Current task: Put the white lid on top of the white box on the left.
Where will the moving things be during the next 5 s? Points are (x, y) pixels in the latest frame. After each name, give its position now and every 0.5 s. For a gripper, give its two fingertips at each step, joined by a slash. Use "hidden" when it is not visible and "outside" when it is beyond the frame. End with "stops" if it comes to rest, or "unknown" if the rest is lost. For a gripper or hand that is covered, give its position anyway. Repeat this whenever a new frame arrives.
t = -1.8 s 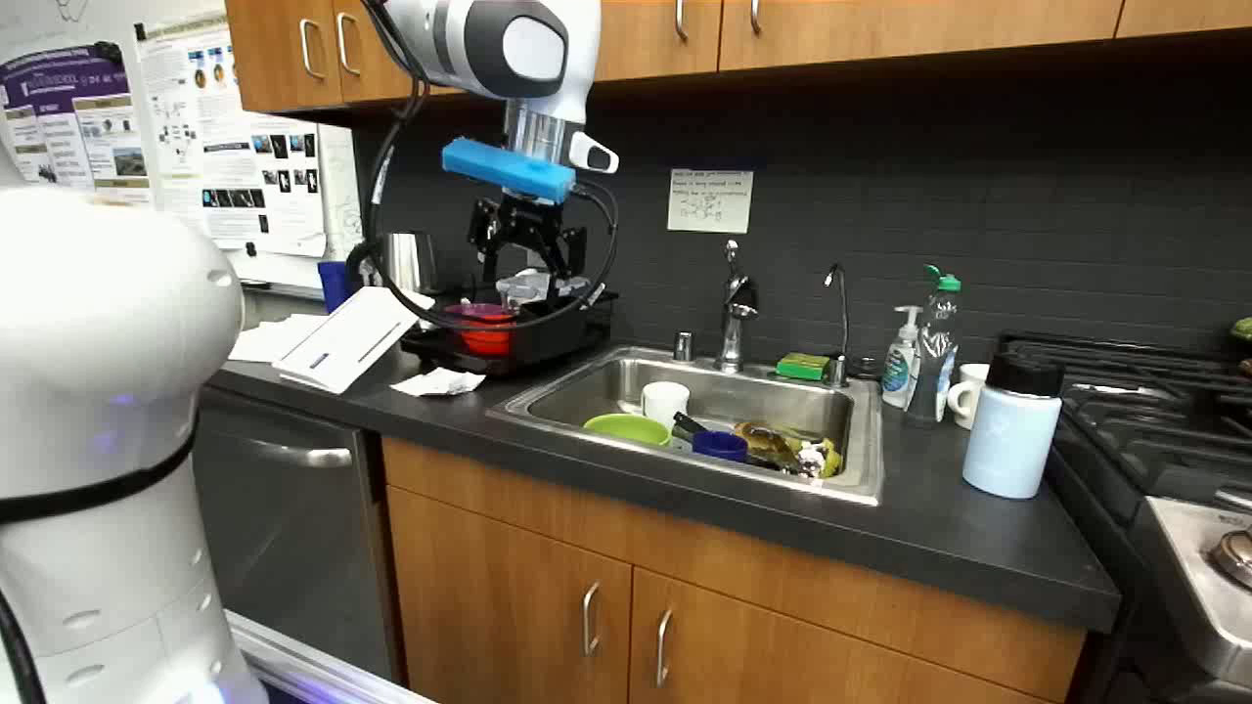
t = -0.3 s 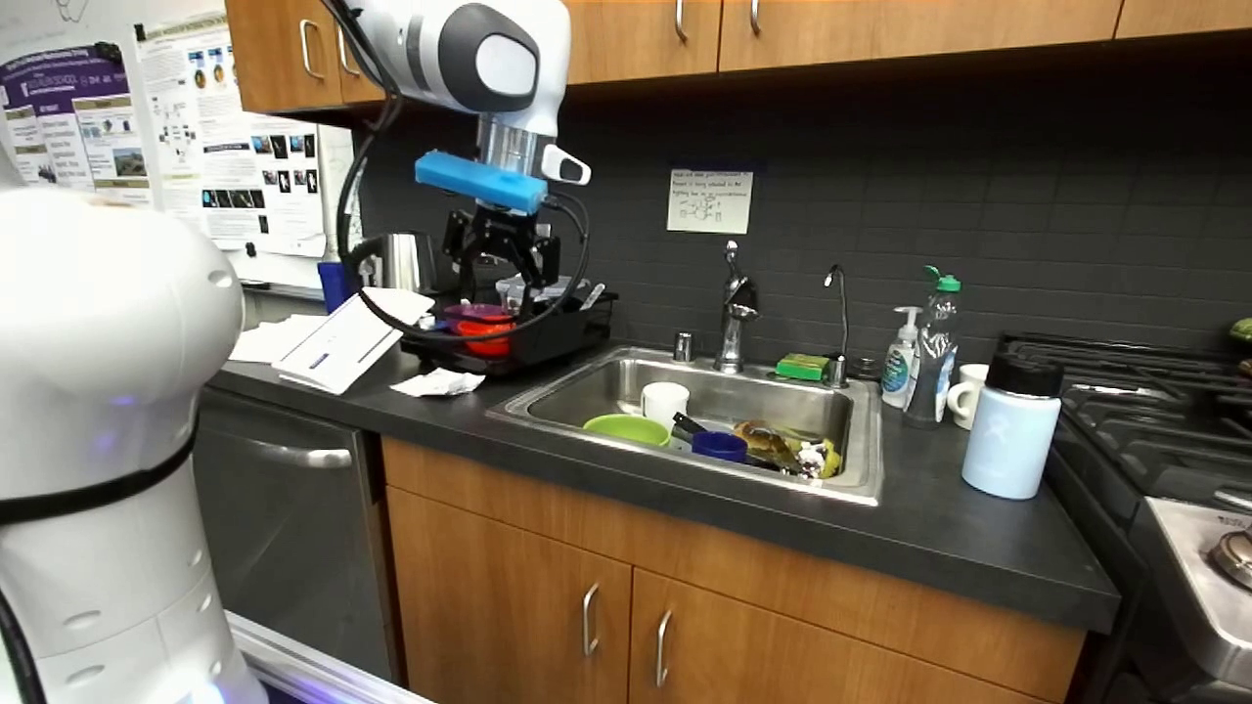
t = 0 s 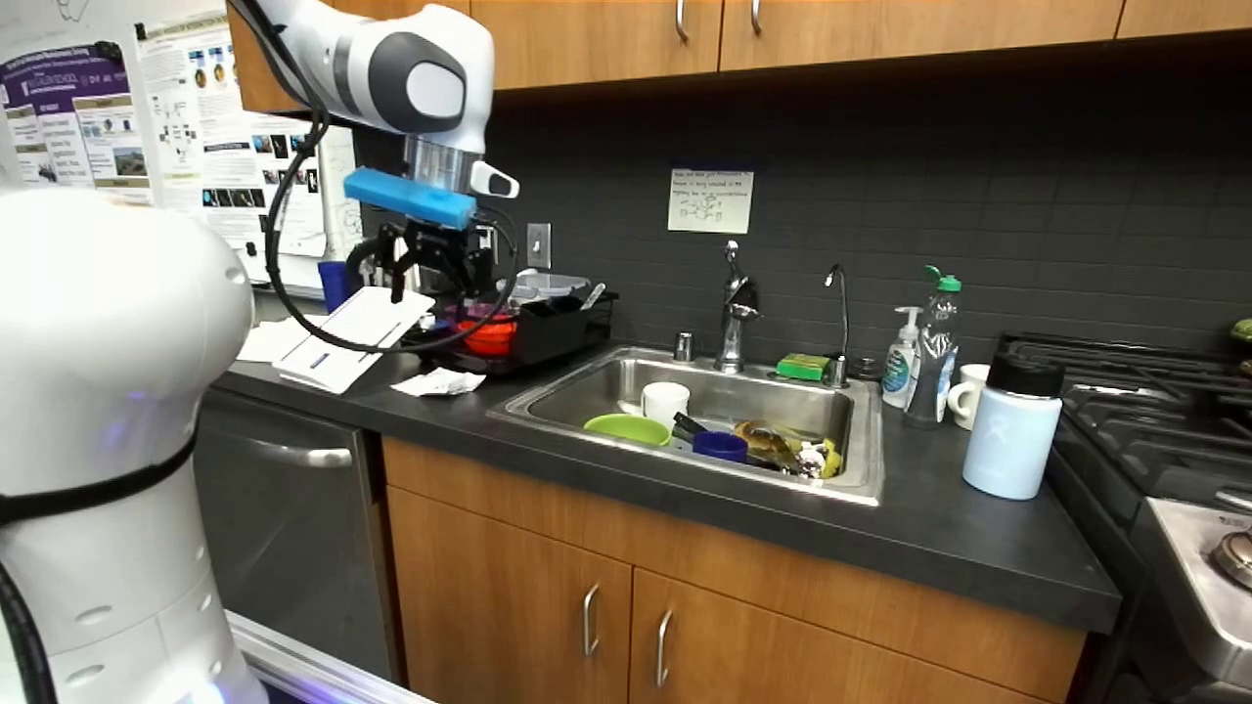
gripper: (459, 327)/(401, 310) (387, 316)/(325, 298) (367, 310)/(302, 294) (337, 307)/(268, 298) (311, 303)/(245, 295) (336, 307)/(280, 298) (359, 319)/(309, 311) (350, 330)/(302, 323) (363, 326)/(318, 319) (390, 320)/(349, 313) (408, 320)/(367, 313)

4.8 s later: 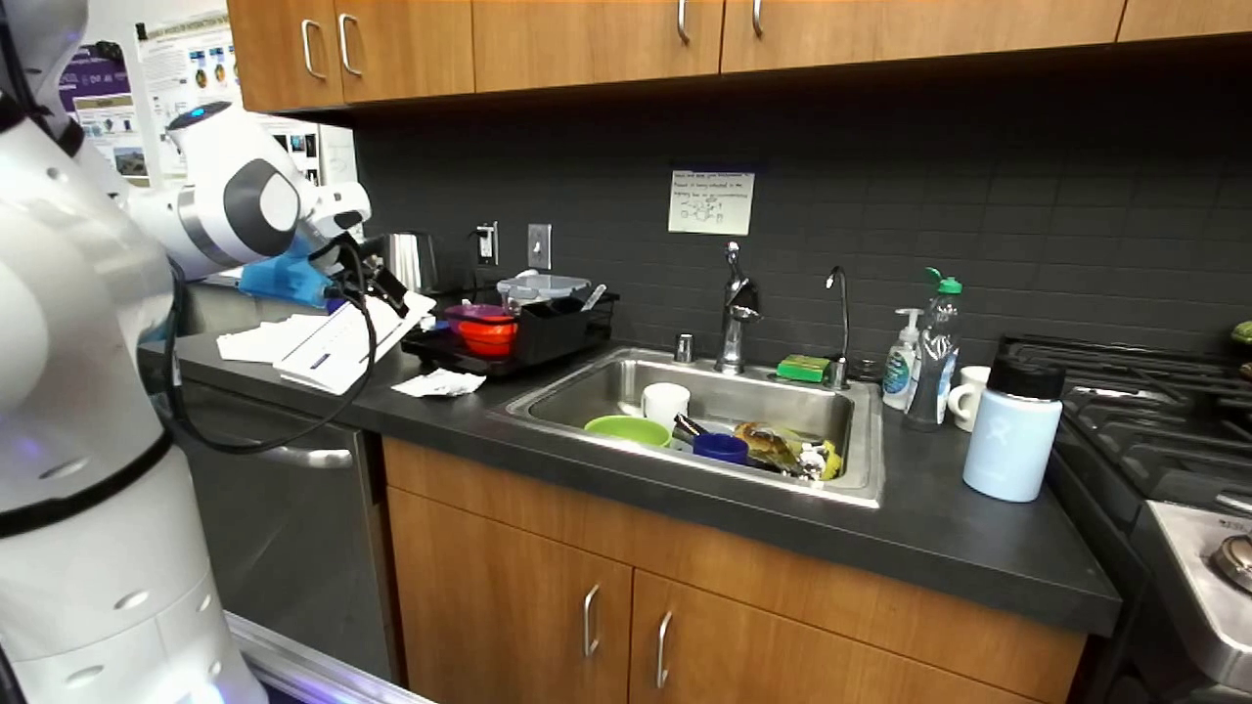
white lid: (354, 338) (354, 338) (354, 338) (354, 338) (354, 338) (355, 339) (355, 341) (352, 346) (343, 344) (276, 330) (211, 303)
gripper: (405, 317)/(364, 310) (404, 333)/(364, 328) (401, 338)/(361, 333) (415, 340)/(376, 335) (423, 345)/(385, 341) (426, 349)/(388, 346) (421, 353)/(398, 351) (415, 354)/(406, 354) (412, 353)/(402, 352) (354, 338)/(343, 337) (284, 315)/(271, 315)

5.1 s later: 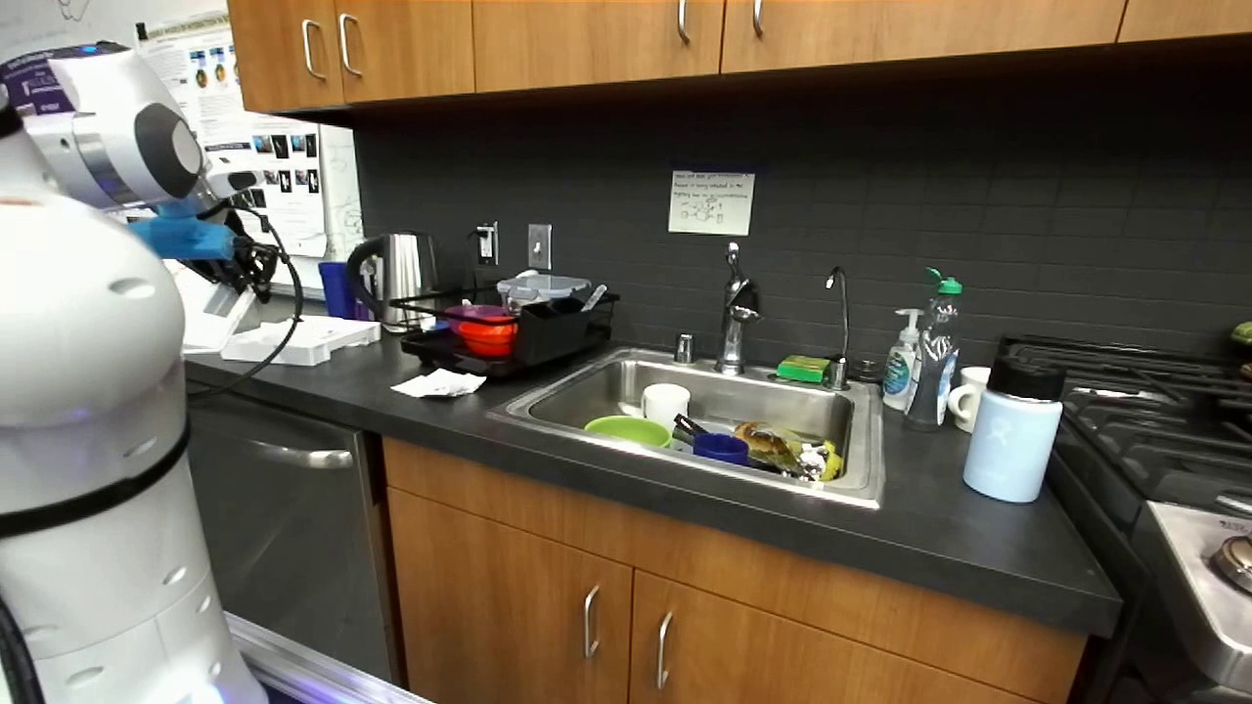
white lid: (194, 295) (182, 273) (171, 251) (158, 237) (151, 242) (151, 250) hidden hidden (233, 262) (245, 263) (246, 263)
gripper: (268, 303)/(254, 303) (241, 250)/(227, 251) (240, 238)/(226, 239) (228, 242)/(213, 244) (236, 245)/(221, 248) (224, 253)/(210, 256) (220, 268)/(207, 270) (265, 243)/(254, 245) (309, 252)/(300, 255) (303, 260)/(293, 262) (311, 254)/(302, 256)

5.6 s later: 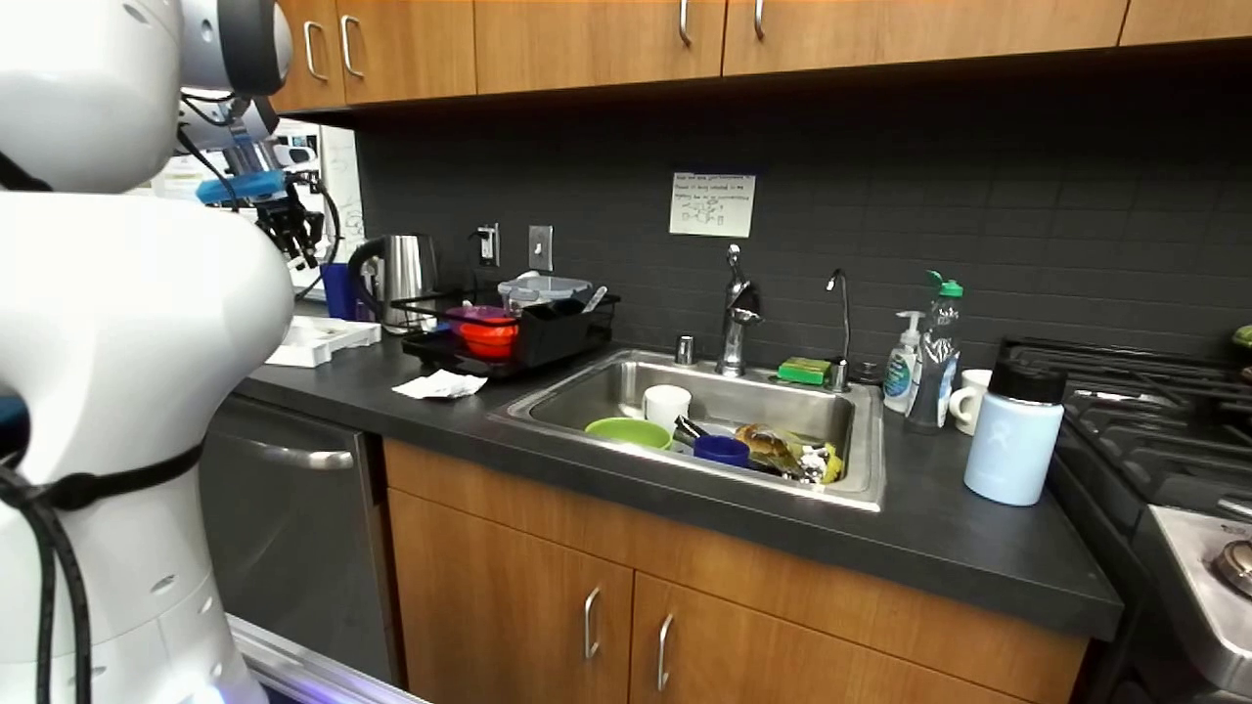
white lid: (254, 270) (264, 283) (276, 291) (283, 293) (286, 294) (289, 295) (292, 296) (300, 304) (303, 311) stops
gripper: (314, 269)/(304, 271) (320, 292)/(310, 293) (333, 306)/(324, 306) (342, 312)/(332, 313) (330, 307)/(320, 307) (336, 313)/(326, 313) (346, 309)/(337, 309) (357, 317)/(348, 317) (361, 323)/(352, 323) (358, 332)/(349, 332) (358, 335)/(349, 334)

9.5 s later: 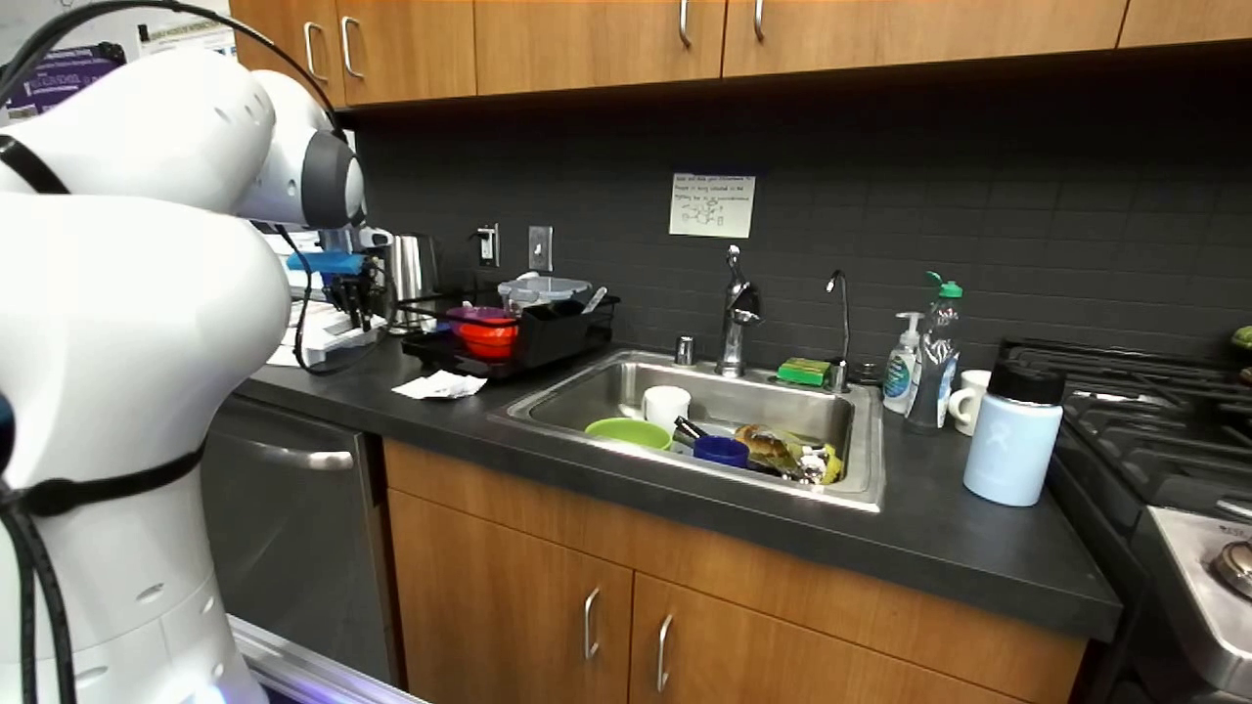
gripper: (367, 331)/(359, 330) (356, 326)/(348, 325) (355, 326)/(346, 325) (344, 332)/(336, 331) (335, 328)/(327, 328) (351, 321)/(343, 321) (364, 315)/(356, 315) (347, 327)/(339, 328) (343, 329)/(334, 331) (351, 330)/(330, 334) (366, 314)/(325, 323)

